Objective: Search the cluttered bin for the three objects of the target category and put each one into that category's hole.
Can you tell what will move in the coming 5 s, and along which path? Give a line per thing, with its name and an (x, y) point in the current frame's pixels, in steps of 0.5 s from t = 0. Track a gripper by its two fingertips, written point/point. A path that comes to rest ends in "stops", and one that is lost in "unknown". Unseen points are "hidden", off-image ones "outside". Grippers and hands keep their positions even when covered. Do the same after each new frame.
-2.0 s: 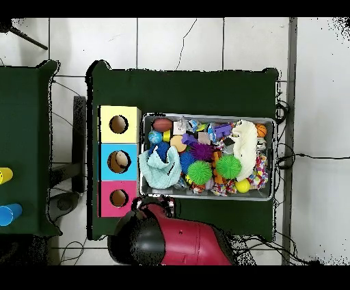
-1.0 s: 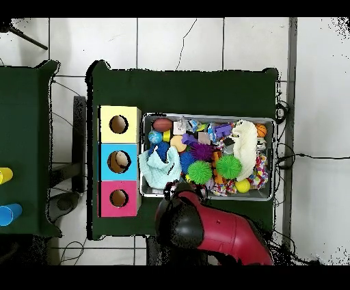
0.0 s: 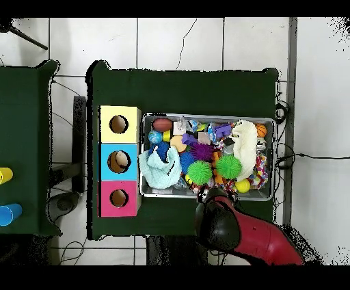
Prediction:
gripper: (211, 184)/(223, 186) (215, 187)/(226, 189) (209, 188)/(220, 189) (208, 189)/(219, 189) (212, 181)/(223, 182) (216, 175)/(227, 175) (211, 180)/(221, 180) (209, 184)/(219, 183) (212, 186)/(222, 185) (216, 191)/(226, 191) (217, 192)/(227, 191)

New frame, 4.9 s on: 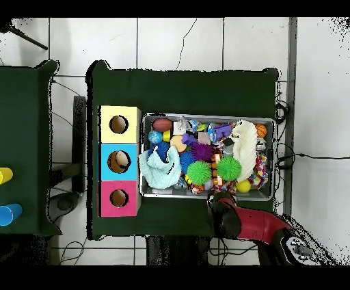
gripper: (217, 192)/(227, 191) (217, 190)/(227, 190) (222, 189)/(222, 189) (223, 194)/(223, 194) (227, 195)/(227, 195) (224, 195)/(224, 195) (213, 197)/(223, 197) (209, 194)/(221, 193) (207, 194)/(218, 194) (211, 196)/(222, 196) (215, 193)/(226, 192)

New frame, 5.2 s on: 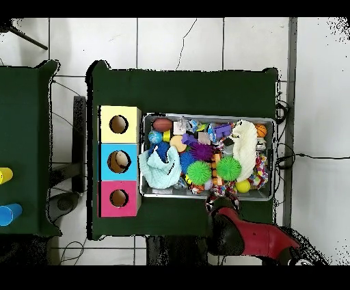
gripper: (216, 191)/(227, 190) (218, 184)/(229, 183) (215, 185)/(225, 184) (220, 185)/(222, 185) (219, 185)/(219, 185) (222, 183)/(222, 183) (228, 178)/(228, 178) (220, 178)/(231, 177) (215, 180)/(226, 179) (205, 189)/(215, 187) (205, 192)/(215, 190)

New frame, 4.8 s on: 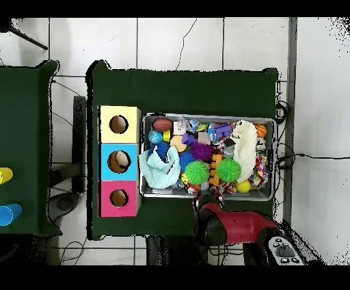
gripper: (204, 193)/(214, 190) (205, 192)/(215, 190) (210, 192)/(221, 190) (212, 195)/(222, 194) (213, 193)/(223, 191) (213, 192)/(224, 190) (215, 192)/(225, 190) (216, 188)/(226, 186) (218, 187)/(227, 186) (226, 187)/(226, 187) (223, 188)/(223, 188)

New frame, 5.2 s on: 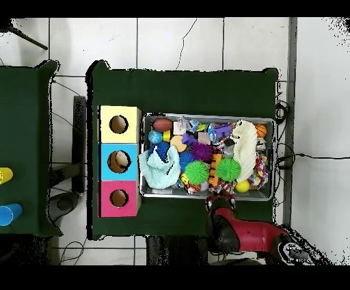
multicolored polka-dot cloth bundle: (223, 189) (219, 190) (215, 193) (208, 191) (195, 184) (170, 177) (152, 165) (143, 153) (132, 144) (122, 144) (119, 141)
gripper: (220, 190)/(220, 190) (214, 195)/(214, 195) (211, 199)/(211, 199) (204, 198)/(204, 198) (190, 189)/(190, 189) (162, 185)/(162, 185) (146, 171)/(146, 171) (136, 158)/(136, 158) (126, 150)/(126, 150) (116, 151)/(116, 151) (112, 149)/(112, 149)

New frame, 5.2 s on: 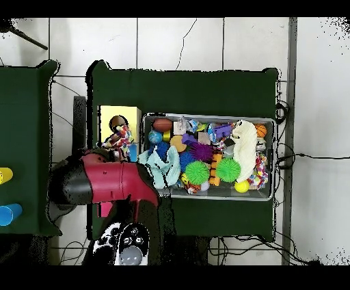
multicolored polka-dot cloth bundle: (118, 140) (121, 129) (121, 120) (123, 118) (124, 118) (121, 118) stops
gripper: (113, 147)/(113, 147) (115, 135)/(115, 135) (113, 124)/(113, 124) (116, 124)/(116, 124) (122, 128)/(122, 128) (122, 130)/(122, 130) (120, 129)/(120, 129) (122, 127)/(122, 127) (121, 125)/(121, 125) stops

